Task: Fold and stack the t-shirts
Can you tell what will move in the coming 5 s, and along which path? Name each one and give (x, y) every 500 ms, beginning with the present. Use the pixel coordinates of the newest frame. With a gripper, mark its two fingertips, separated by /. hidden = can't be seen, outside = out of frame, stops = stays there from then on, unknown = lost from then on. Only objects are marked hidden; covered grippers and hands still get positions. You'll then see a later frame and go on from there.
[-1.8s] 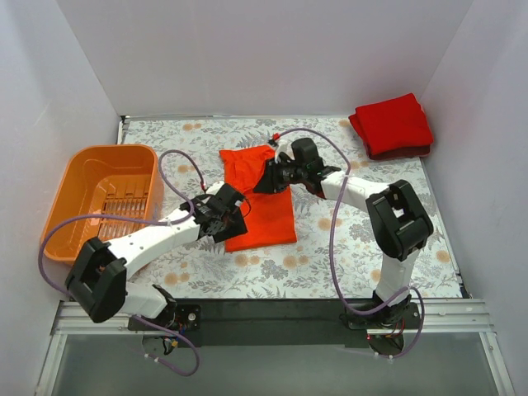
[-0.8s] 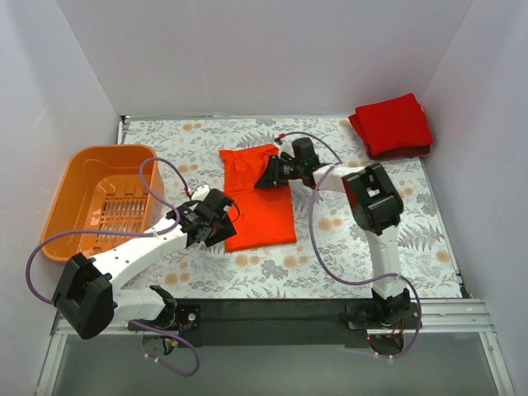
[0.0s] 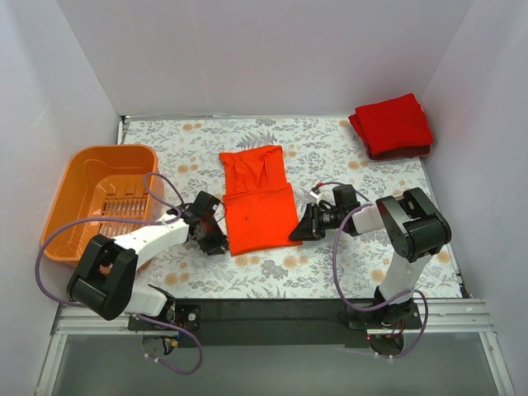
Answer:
orange t-shirt: (260, 200) (260, 201) (260, 201) (260, 201) (260, 201) (260, 201) (260, 201) (260, 205) (263, 236) (265, 244) (263, 238)
robot's left gripper: (223, 252)/(228, 248) (212, 247)/(228, 237) (213, 254)/(233, 245) (214, 256)/(234, 248) (216, 256)/(236, 248) (226, 258)/(240, 253) (229, 257)/(243, 252) (239, 253)/(241, 253) (228, 287)/(231, 287) (233, 271)/(236, 270) (227, 234)/(229, 233)
robot's right gripper: (289, 236)/(291, 238) (292, 226)/(303, 225) (298, 240)/(311, 238) (297, 243)/(307, 241) (299, 243)/(299, 243) (298, 243)/(298, 243) (296, 243)/(296, 243) (296, 243)/(296, 243) (301, 288)/(301, 288) (307, 277)/(307, 277) (301, 232)/(301, 232)

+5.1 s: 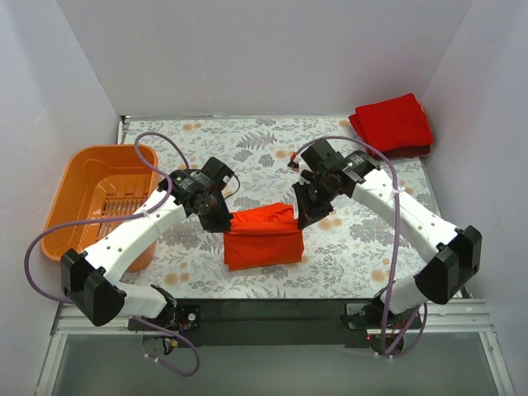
orange t-shirt: (263, 237) (262, 235) (261, 233) (261, 230) (261, 228) (260, 222) stops
robot's left gripper: (226, 230)/(229, 229) (226, 217)/(228, 216) (220, 220)/(229, 216) (216, 209)/(235, 200) (236, 219)/(245, 213) (236, 206)/(245, 198) (230, 212)/(238, 204) (230, 251)/(232, 247) (239, 207)/(243, 202) (235, 200)/(237, 196) (216, 189)/(229, 177)
robot's right gripper: (300, 227)/(300, 227) (295, 211)/(295, 211) (293, 209)/(298, 208) (287, 199)/(298, 196) (268, 210)/(275, 208) (282, 195)/(286, 198) (277, 208)/(280, 208) (282, 244)/(284, 246) (279, 196)/(281, 198) (279, 190)/(282, 193) (297, 183)/(301, 186)

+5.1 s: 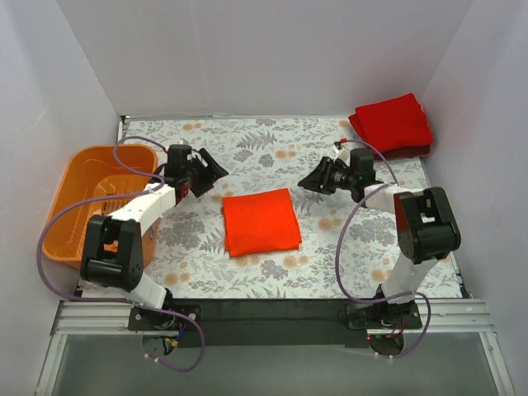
orange t-shirt: (261, 222) (261, 222) (261, 222) (261, 222) (260, 223) (261, 225) (263, 227) (268, 218) (292, 185) (329, 157) (365, 130)
robot's left gripper: (214, 186)/(228, 173) (260, 210)/(281, 212) (290, 240)/(303, 249) (290, 238)/(301, 246) (291, 241)/(293, 243) (290, 238)/(292, 239) (290, 237)/(293, 238) (278, 226)/(295, 232) (223, 207)/(249, 203) (221, 239)/(246, 234) (225, 246)/(249, 240)
robot's right gripper: (298, 183)/(303, 186) (334, 199)/(359, 201) (343, 215)/(369, 219) (336, 222)/(359, 226) (327, 222)/(348, 227) (303, 218)/(316, 228) (280, 225)/(286, 230) (282, 218)/(282, 218) (314, 169)/(314, 169) (351, 131)/(351, 131) (375, 119)/(375, 119)

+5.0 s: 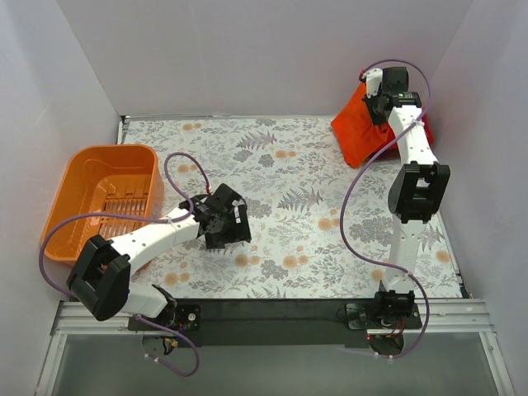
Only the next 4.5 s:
orange t-shirt: (367, 128) (373, 119) (379, 112) (382, 114) (385, 118) (388, 121) stops
robot's left gripper: (225, 246)/(249, 240) (226, 248)/(251, 243) (226, 249)/(251, 244) (228, 249)/(253, 244) (229, 251)/(253, 246) (229, 251)/(254, 246) (228, 250)/(252, 245) (227, 250)/(251, 245) (210, 218)/(237, 211) (164, 203)/(191, 190)
robot's right gripper: (374, 120)/(374, 120) (387, 111)/(387, 111) (396, 105)/(396, 105) (407, 104)/(407, 104) (411, 119)/(411, 119) (413, 119)/(432, 113) (373, 103)/(386, 101) (354, 144)/(362, 145) (376, 122)/(397, 122) (397, 172)/(435, 172)

